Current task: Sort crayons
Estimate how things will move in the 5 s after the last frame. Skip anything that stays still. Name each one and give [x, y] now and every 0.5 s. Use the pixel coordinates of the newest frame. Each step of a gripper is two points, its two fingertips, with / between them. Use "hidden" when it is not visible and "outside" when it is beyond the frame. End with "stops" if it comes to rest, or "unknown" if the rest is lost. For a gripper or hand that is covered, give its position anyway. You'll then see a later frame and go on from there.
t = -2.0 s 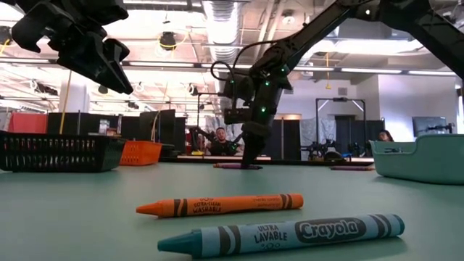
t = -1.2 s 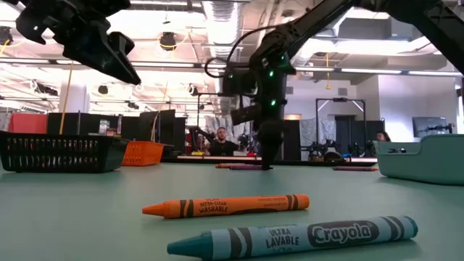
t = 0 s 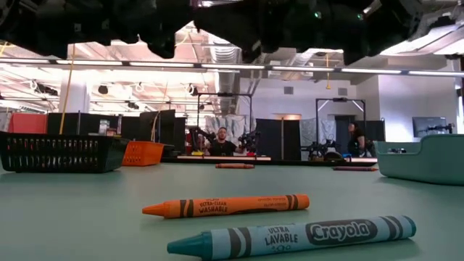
purple crayon: [194, 12] [187, 18] [179, 27] [109, 96] hidden hidden hidden hidden hidden hidden hidden
robot's left gripper: [198, 11]/[190, 2] [196, 2]/outside [190, 16]/[189, 15] [118, 102]/[118, 101] [70, 138]/[69, 138] [62, 137]/[56, 136] [26, 123]/[14, 118] [98, 65]/[81, 57] [115, 48]/[97, 39] [116, 48]/[99, 41] [118, 50]/[101, 43]
robot's right gripper: [196, 21]/[196, 21] [186, 31]/[186, 31] [187, 31]/[187, 35] [209, 49]/[210, 59] [193, 59]/[195, 68] [193, 56]/[195, 65] [193, 56]/[195, 65] [230, 102]/[225, 110] [293, 101]/[268, 104] [287, 187]/[256, 179] [301, 219]/[282, 211]

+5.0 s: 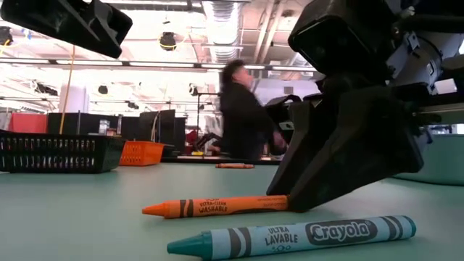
orange crayon: [227, 206] [243, 116] hidden hidden hidden hidden [158, 31] [143, 89] [128, 142] hidden hidden
robot's left gripper: [118, 50]/[101, 43] [130, 52]/[116, 48] [176, 22]/[168, 24] outside outside outside outside [149, 107]/[149, 107] [137, 137]/[137, 137] [133, 133]/[138, 133] [138, 105]/[141, 102]
robot's right gripper: [301, 219]/[282, 211] [273, 133]/[272, 133] outside outside outside outside [193, 0]/[196, 5] [200, 68]/[205, 70] [200, 69]/[205, 71] [201, 71]/[206, 73] [231, 93]/[232, 90]

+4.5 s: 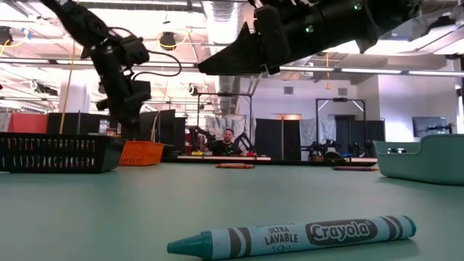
teal crayon: [352, 168] [352, 168] [352, 168] [352, 168] [352, 168] [341, 155] [324, 102] [384, 107] [426, 120] hidden hidden
robot's left gripper: [133, 133]/[138, 133] [138, 105]/[141, 102] [135, 84]/[128, 75] [131, 83]/[124, 76] [131, 87]/[124, 79] [132, 88]/[125, 81] [134, 85]/[128, 78] [135, 83]/[129, 76] [136, 79]/[130, 71] stops
robot's right gripper: [201, 71]/[206, 73] [231, 93]/[232, 90] [314, 122]/[315, 120] [344, 161]/[346, 159] [350, 174]/[351, 171] [331, 156]/[331, 155] [315, 100]/[315, 100] [375, 103]/[375, 103] [424, 121]/[425, 122] [438, 126]/[447, 126] outside

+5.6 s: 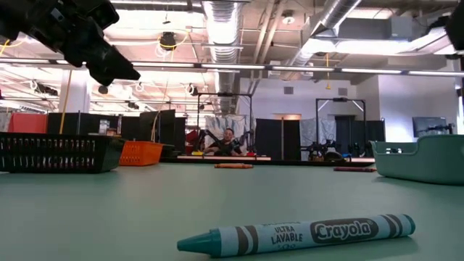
robot's left gripper: [138, 75]/[132, 67] [139, 73]/[132, 67] [137, 76]/[130, 69] [138, 76]/[130, 69] [136, 79]/[128, 72] [135, 83]/[128, 76] [140, 74]/[134, 67] [93, 34]/[83, 18] outside outside outside
robot's right gripper: outside outside outside outside [418, 109]/[418, 109] [423, 141]/[427, 140] [418, 132]/[422, 131] [330, 82]/[333, 84] [323, 48]/[324, 52] stops

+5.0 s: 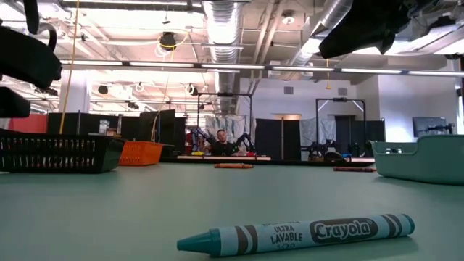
teal crayon: hidden hidden hidden hidden [161, 6] [169, 22] [176, 36] [177, 30] [185, 12] [187, 20] [223, 46]
robot's left gripper: outside outside outside [180, 75]/[179, 74] outside [169, 0]/outside [182, 11]/[182, 10] [183, 4]/[182, 2] outside outside [194, 9]/[192, 5]
robot's right gripper: [320, 51]/[322, 55] [320, 51]/[322, 55] [320, 50]/[322, 55] [279, 70]/[281, 71] [213, 66]/[214, 67] [185, 41]/[188, 45] [180, 58]/[185, 64] [172, 25]/[181, 40] [172, 17]/[182, 33] [172, 15]/[177, 23] [184, 47]/[184, 47]

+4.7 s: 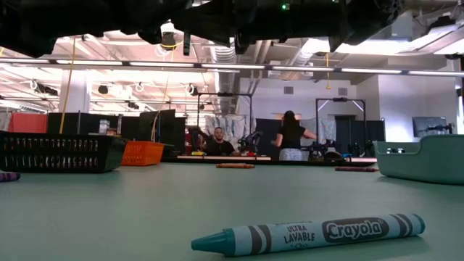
teal crayon: [188, 24] [246, 61] [387, 94] [429, 126] hidden hidden hidden hidden hidden hidden hidden
robot's left gripper: outside [191, 34]/[190, 30] [172, 86]/[170, 84] [173, 84]/[171, 81] [173, 84]/[171, 81] [171, 90]/[169, 87] stops
robot's right gripper: [175, 25]/[175, 26] [217, 60]/[217, 60] [396, 102]/[396, 102] [419, 138]/[424, 137] [412, 117]/[418, 116] outside outside outside outside outside outside

